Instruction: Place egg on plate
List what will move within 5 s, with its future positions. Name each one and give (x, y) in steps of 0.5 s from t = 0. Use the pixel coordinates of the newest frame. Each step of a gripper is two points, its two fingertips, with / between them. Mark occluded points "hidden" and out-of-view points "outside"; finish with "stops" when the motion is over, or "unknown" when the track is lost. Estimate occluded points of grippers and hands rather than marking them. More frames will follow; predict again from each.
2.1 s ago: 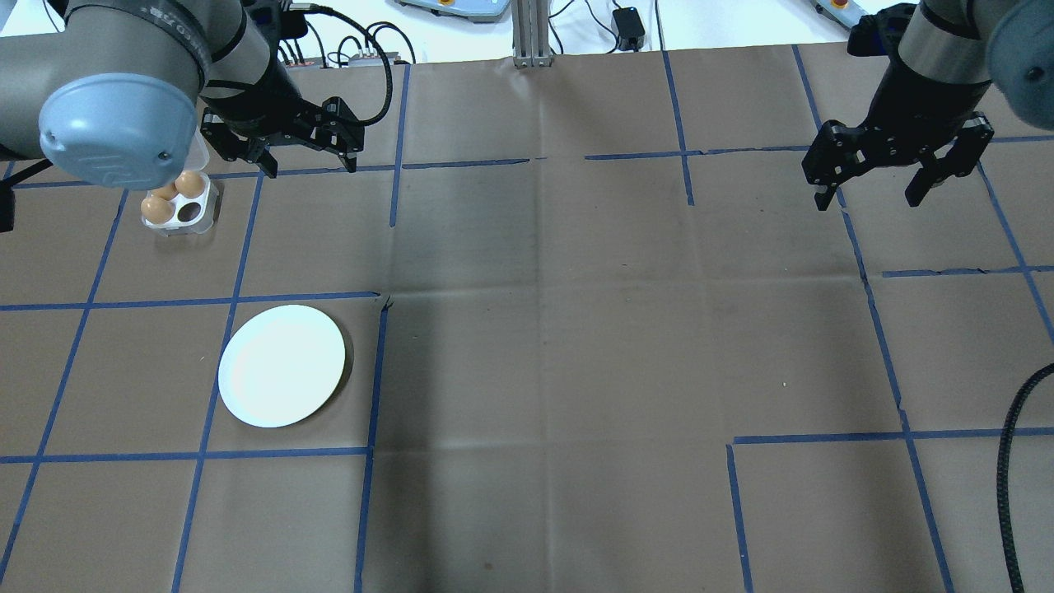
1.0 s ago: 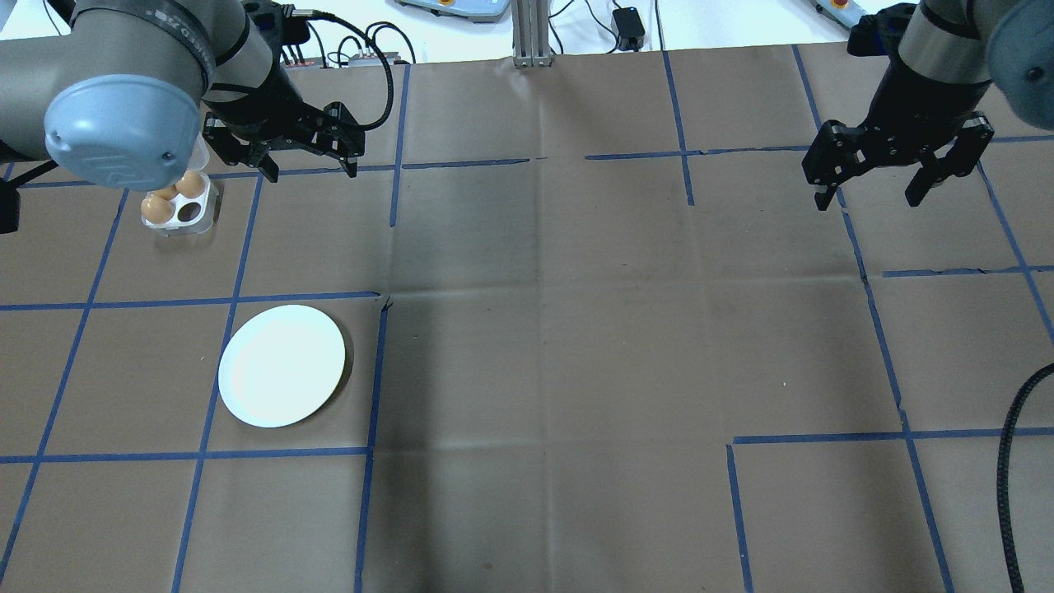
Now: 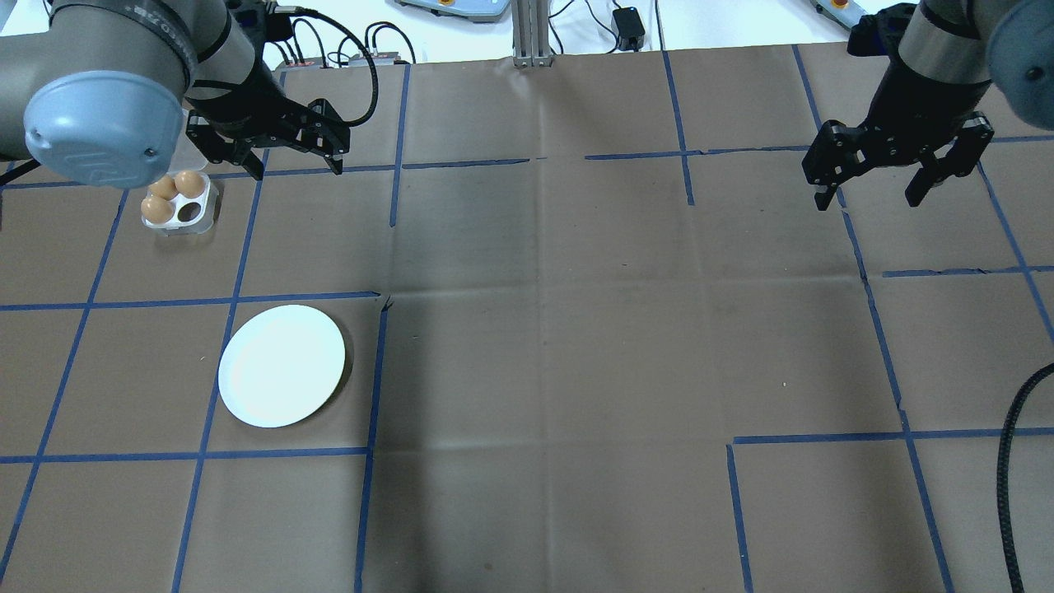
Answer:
robot's left gripper: (262, 174)/(335, 169) (163, 187)/(235, 178) (121, 203)/(184, 194) (130, 204)/(187, 198) (122, 214)/(176, 212) (121, 214)/(174, 213) (127, 209)/(176, 208) (137, 214)/(175, 213) (149, 215)/(168, 214) (154, 213)/(162, 213) (148, 205)/(155, 205)

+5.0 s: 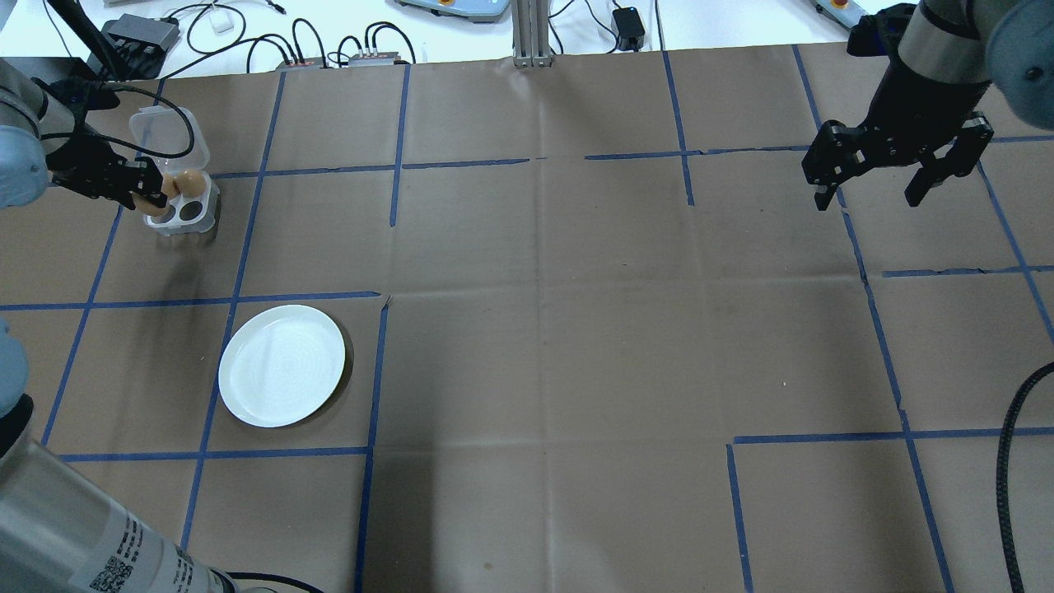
brown egg: (148, 203) (184, 243) (237, 293) (274, 326) (287, 328) (294, 320) stops
robot's left gripper: (148, 206)/(155, 205) (181, 246)/(187, 244) (245, 312)/(263, 306) (243, 337)/(297, 316) (216, 318)/(272, 300) (171, 256)/(228, 249) (134, 205)/(182, 222) (137, 175)/(168, 207) (153, 167)/(167, 205) stops

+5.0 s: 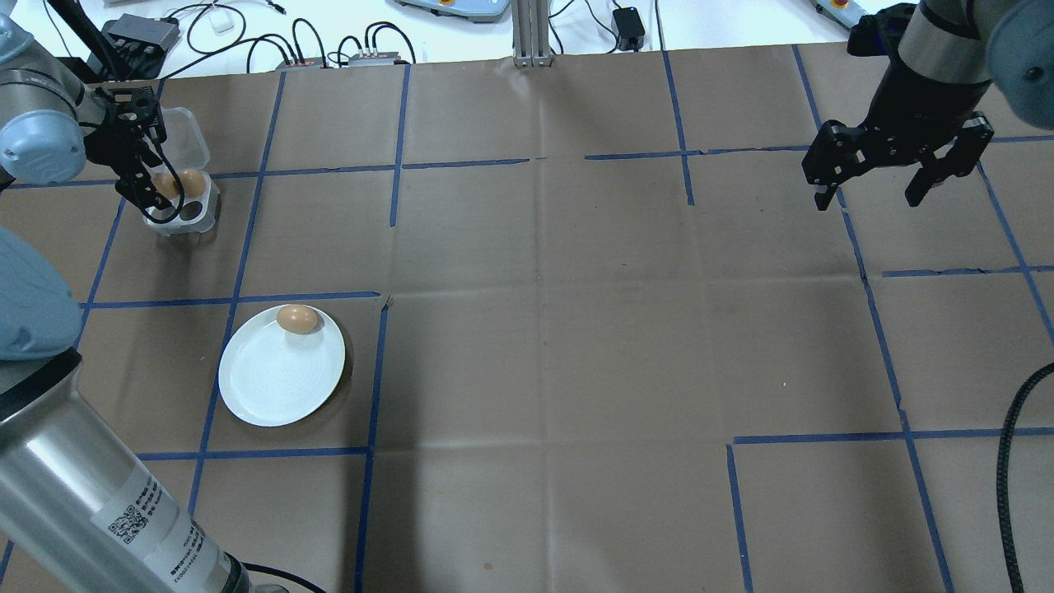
brown egg: (163, 186) (163, 186) (163, 186) (164, 186) (165, 187) (164, 190) (155, 190) (160, 210) (211, 282) (248, 321) (271, 341)
robot's left gripper: (158, 167)/(166, 205) (161, 168)/(168, 207) (164, 172)/(170, 206) (165, 178)/(170, 204) (168, 187)/(170, 198) (167, 189)/(169, 198) (150, 184)/(152, 194) (156, 218)/(160, 227) (218, 285)/(226, 295) (253, 321)/(265, 334) (244, 320)/(277, 354)

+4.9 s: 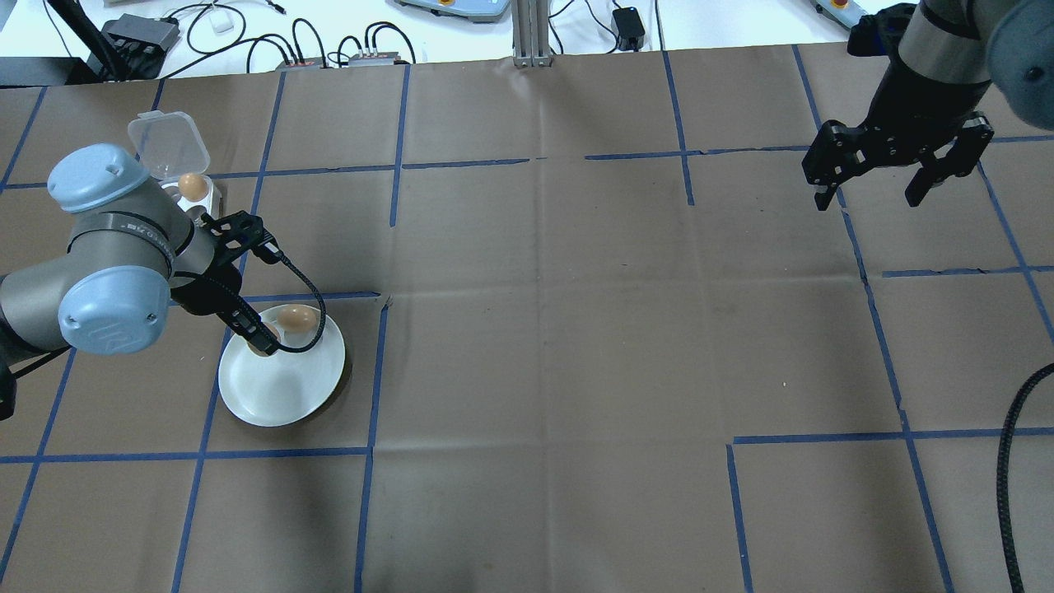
brown egg: (265, 339) (286, 344) stops
robot's left gripper: (244, 319)/(277, 353) (241, 318)/(276, 351) (201, 267)/(238, 301) (179, 202)/(213, 237) (162, 177)/(210, 193) (153, 178)/(207, 170) (161, 171)/(213, 159) (171, 183)/(217, 172) (182, 190)/(214, 182) (188, 190)/(209, 185) (193, 190)/(203, 188)

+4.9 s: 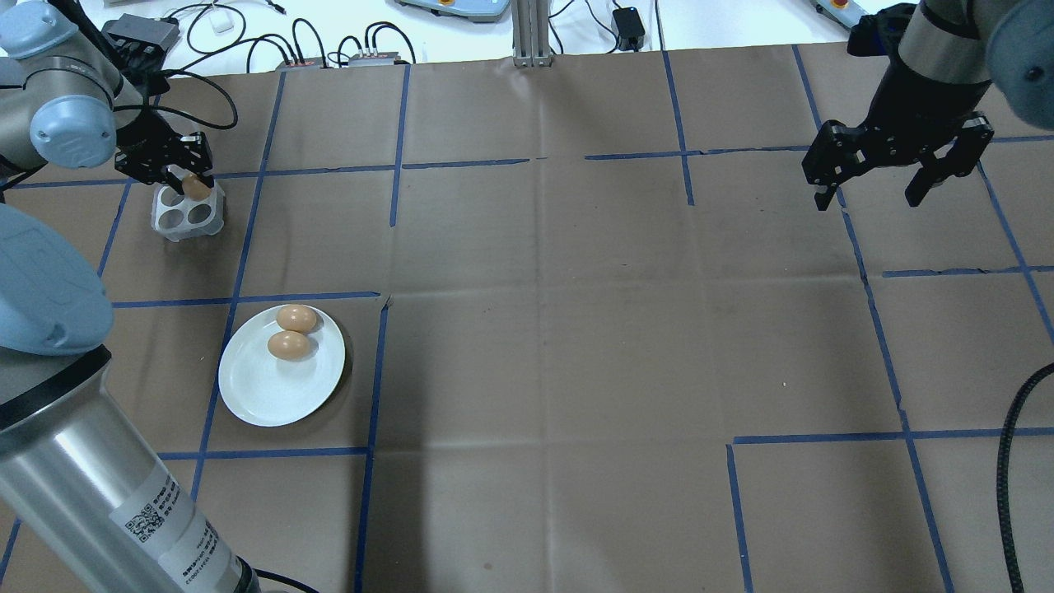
brown egg: (196, 188) (196, 195) (191, 191) (194, 203) (212, 255) (240, 342) (246, 365) (238, 376) stops
robot's left gripper: (193, 188)/(203, 186) (196, 198)/(206, 195) (188, 188)/(198, 186) (183, 191)/(193, 189) (206, 253)/(219, 249) (233, 345)/(251, 339) (214, 371)/(271, 349) (211, 369)/(269, 347) (194, 338)/(256, 318) (207, 286)/(274, 276) (240, 240)/(314, 245)

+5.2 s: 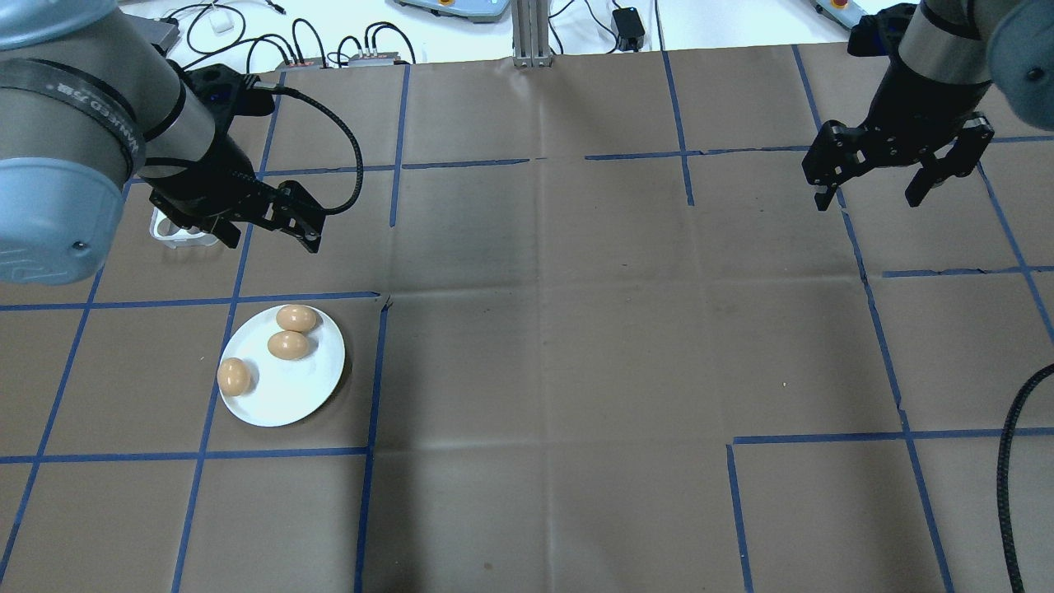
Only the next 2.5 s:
robot's left gripper: (247, 234)/(323, 241) (247, 216)/(328, 218) (236, 219)/(319, 222) (228, 217)/(313, 221) stops

